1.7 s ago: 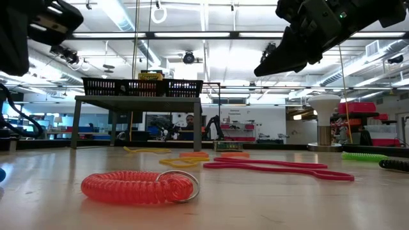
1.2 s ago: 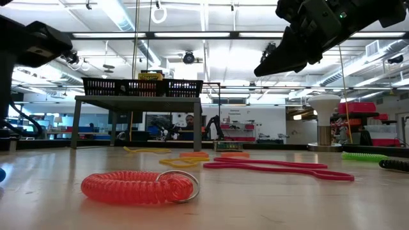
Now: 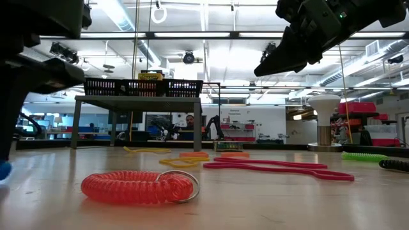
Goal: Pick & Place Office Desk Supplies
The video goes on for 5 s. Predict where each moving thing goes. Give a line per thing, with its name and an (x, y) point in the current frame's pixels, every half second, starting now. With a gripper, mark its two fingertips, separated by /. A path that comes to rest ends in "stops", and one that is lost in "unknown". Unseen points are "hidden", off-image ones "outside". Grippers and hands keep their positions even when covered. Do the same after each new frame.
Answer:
blue coil keychain: (3, 171) (10, 171) (12, 171) (15, 161) (62, 101) (108, 48) (124, 44) (117, 67) (113, 79) hidden hidden
robot's left gripper: outside (24, 125)/(19, 125) (52, 163)/(5, 170) (23, 168)/(17, 169) (65, 98)/(64, 98) (126, 31)/(126, 31) (117, 36)/(118, 36) (117, 69)/(117, 69) (109, 69)/(113, 72) (108, 67)/(111, 70) (129, 32)/(129, 31)

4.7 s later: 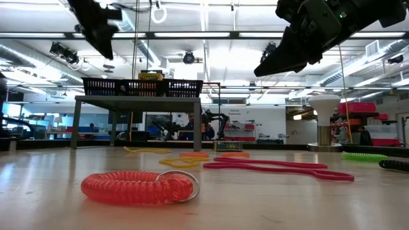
robot's left gripper: (109, 58)/(112, 59) (140, 29)/(140, 29) (137, 42)/(137, 41) (136, 46)/(136, 45) stops
robot's right gripper: (256, 73)/(255, 74) (256, 73)/(255, 74) (256, 73)/(255, 74) (252, 69)/(252, 69) (234, 25)/(234, 26) (267, 74)/(267, 74) (280, 115)/(283, 118) (277, 159)/(278, 158) (291, 159)/(291, 158) (285, 149)/(287, 147) (267, 141)/(270, 144)

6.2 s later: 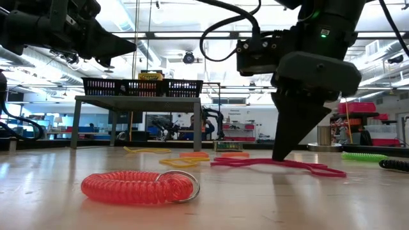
pink rubber band: (279, 165) (259, 119) (240, 72) (214, 67) (194, 75) hidden hidden hidden hidden hidden hidden
robot's left gripper: (136, 47)/(135, 46) (136, 47)/(135, 46) (136, 47)/(136, 46) (136, 47)/(136, 46) (136, 47)/(136, 46) (136, 47)/(135, 46) (136, 47)/(135, 46) (136, 47)/(136, 46) (136, 47)/(136, 47) (137, 43)/(136, 43) (149, 59)/(149, 59)
robot's right gripper: (278, 158)/(278, 158) (259, 105)/(259, 105) (238, 53)/(238, 53) (202, 35)/(202, 35) (188, 59)/(188, 59) (183, 76)/(183, 76) (182, 73)/(188, 75) (205, 64)/(206, 64) (245, 58)/(245, 58) (261, 53)/(261, 54) (298, 80)/(298, 80)

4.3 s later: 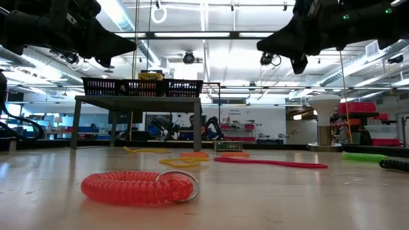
black coil keychain: (398, 165) (398, 165) (398, 165) (398, 165) (398, 165) (391, 162) (380, 155) (332, 126) (289, 107) (270, 96) (263, 80)
robot's left gripper: (136, 46)/(136, 45) (140, 47)/(140, 46) (161, 70)/(161, 70) (161, 81)/(161, 81) (161, 81)/(161, 81) (161, 83)/(161, 83) (159, 83)/(158, 83) (167, 75)/(165, 71) (206, 123)/(207, 119) (233, 104)/(236, 104) (243, 100)/(245, 98)
robot's right gripper: (257, 46)/(257, 47) (280, 87)/(280, 87) (340, 90)/(340, 90) (404, 105)/(402, 109) outside outside outside (344, 109)/(344, 109) (301, 105)/(301, 105) (273, 71)/(274, 71) (269, 58)/(269, 58)

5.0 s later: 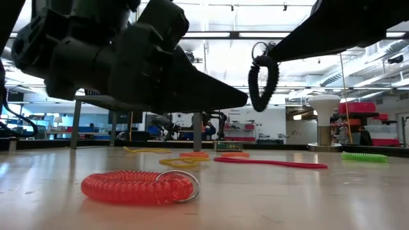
black coil keychain: (263, 80) (257, 74) (253, 72) (249, 83) (210, 57) (175, 44) (142, 44) (118, 51) (118, 76) (115, 81) hidden
robot's left gripper: (243, 100)/(245, 98) (255, 83)/(246, 71) (261, 71)/(258, 66) (258, 96)/(258, 95) (219, 59)/(219, 58) (183, 44)/(183, 44) (142, 36)/(142, 35) (125, 52)/(126, 52) (116, 81)/(117, 81) (110, 85)/(113, 84) (112, 73)/(117, 71)
robot's right gripper: (269, 58)/(269, 58) (269, 49)/(269, 49) (261, 44)/(261, 45) (261, 28)/(261, 30) (302, 44)/(302, 44) (283, 90)/(283, 90) (264, 85)/(264, 85) (258, 86)/(258, 86) (258, 86)/(258, 86) (258, 86)/(258, 86) (252, 88)/(252, 88)

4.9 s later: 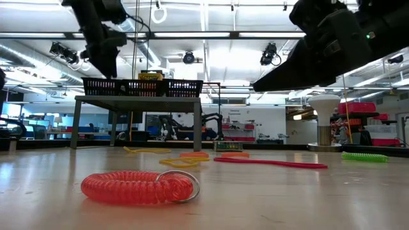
yellow rubber band: (183, 162) (183, 162) (183, 162) (183, 162) (183, 162) (183, 162) (186, 163) (177, 125) (168, 87) (182, 50) (189, 64)
robot's left gripper: (110, 79)/(116, 78) (119, 54)/(120, 52) (138, 53)/(138, 53) (155, 81)/(155, 81) (162, 114)/(161, 114) (191, 149)/(186, 153) (201, 153)/(198, 162) (183, 165)/(182, 166) (173, 65)/(172, 65) (190, 23)/(190, 23) (189, 42)/(189, 42)
robot's right gripper: (255, 88)/(254, 88) (249, 88)/(249, 89) (249, 88)/(249, 88) (252, 92)/(253, 94) (248, 125)/(251, 126) (250, 125)/(253, 126) (242, 117)/(246, 120) (239, 114)/(244, 118) (238, 113)/(243, 117) (236, 110)/(241, 115) (236, 110)/(241, 115)

